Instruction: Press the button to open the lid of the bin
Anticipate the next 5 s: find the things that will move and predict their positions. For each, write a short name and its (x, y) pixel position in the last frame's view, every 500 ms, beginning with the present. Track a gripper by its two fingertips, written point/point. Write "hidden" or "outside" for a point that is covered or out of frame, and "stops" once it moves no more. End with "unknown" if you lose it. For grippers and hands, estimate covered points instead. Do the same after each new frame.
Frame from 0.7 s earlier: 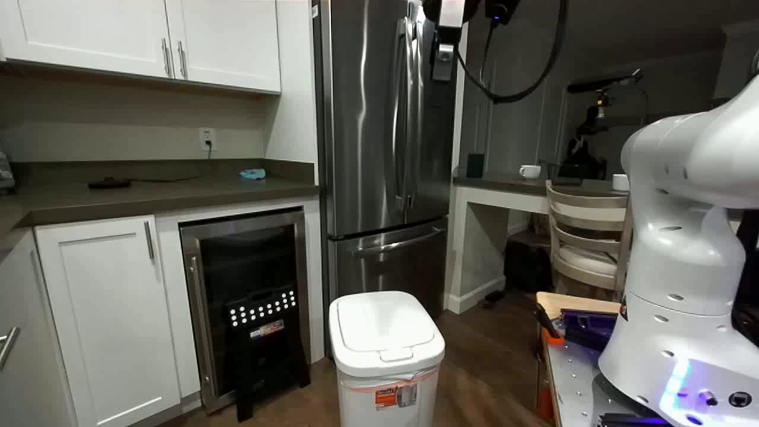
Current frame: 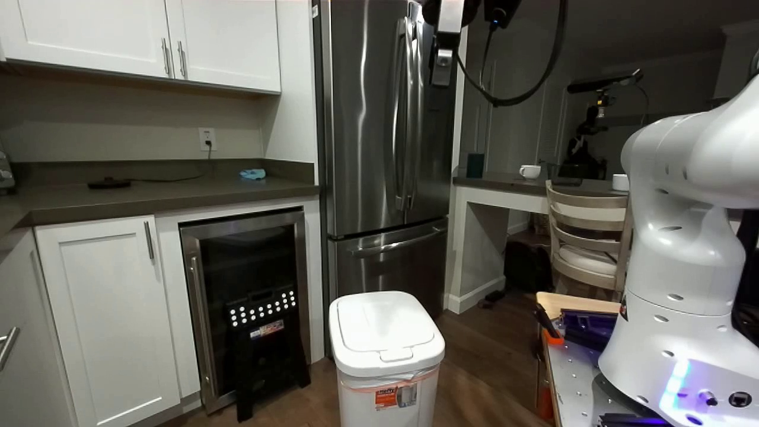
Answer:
white bin lid: (384, 321) (384, 321) (384, 321) (384, 321) (384, 321) (384, 321) (384, 321) (382, 311) (375, 285) (374, 278) (372, 274)
robot gripper: (441, 85)/(439, 84) (428, 160)/(426, 158) (414, 235)/(413, 232) (402, 302)/(402, 299) (395, 336)/(394, 332) (394, 347)/(394, 343) (395, 355)/(395, 351) (390, 358)/(390, 354) (381, 342)/(381, 339) (390, 304)/(393, 300) (395, 281)/(400, 278)

